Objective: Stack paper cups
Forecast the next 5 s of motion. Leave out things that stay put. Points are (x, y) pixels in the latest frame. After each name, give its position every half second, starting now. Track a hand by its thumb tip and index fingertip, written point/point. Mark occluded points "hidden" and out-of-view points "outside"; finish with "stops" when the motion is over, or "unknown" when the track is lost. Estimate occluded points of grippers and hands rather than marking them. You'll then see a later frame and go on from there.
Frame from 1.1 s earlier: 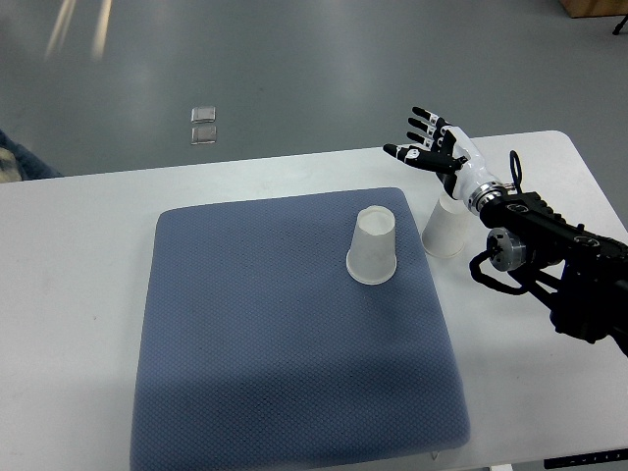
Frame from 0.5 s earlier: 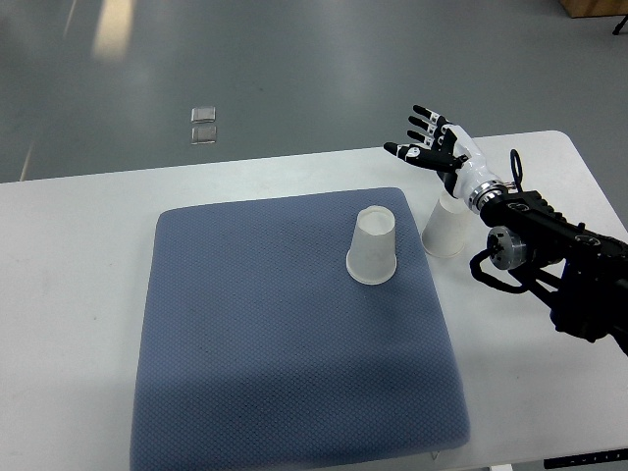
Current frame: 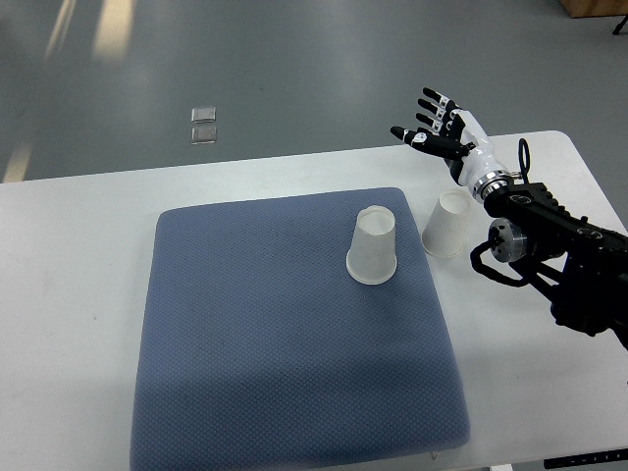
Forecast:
white paper cup: (446, 225) (446, 225) (446, 225) (446, 225) (446, 225) (446, 225) (446, 225) (447, 225) (449, 212) (438, 145) (400, 141)
white and black robot hand: (391, 130)/(424, 90) (439, 115)/(469, 66) (461, 171)/(448, 102) (460, 233)/(420, 172) (456, 240)/(413, 184) (458, 239)/(417, 185) (456, 241)/(415, 189) (458, 236)/(420, 189) (453, 216)/(430, 190) (444, 149)/(418, 121) (408, 143)/(376, 116)

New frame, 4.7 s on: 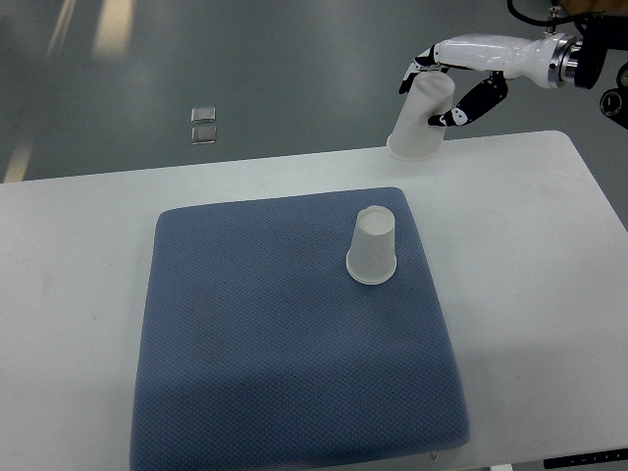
white paper cup: (421, 118) (386, 156) (376, 173) (373, 181) (373, 187) (372, 188) (374, 210) (374, 224) (373, 234) (373, 240) (373, 240)
white and black robot hand: (429, 122)/(399, 92) (395, 157)/(360, 132) (384, 173)/(349, 150) (382, 181)/(346, 159) (382, 187)/(346, 165) (386, 194)/(346, 171) (395, 204)/(351, 179) (414, 181)/(384, 150) (436, 149)/(424, 112) (445, 140)/(446, 100) (433, 167)/(440, 131)

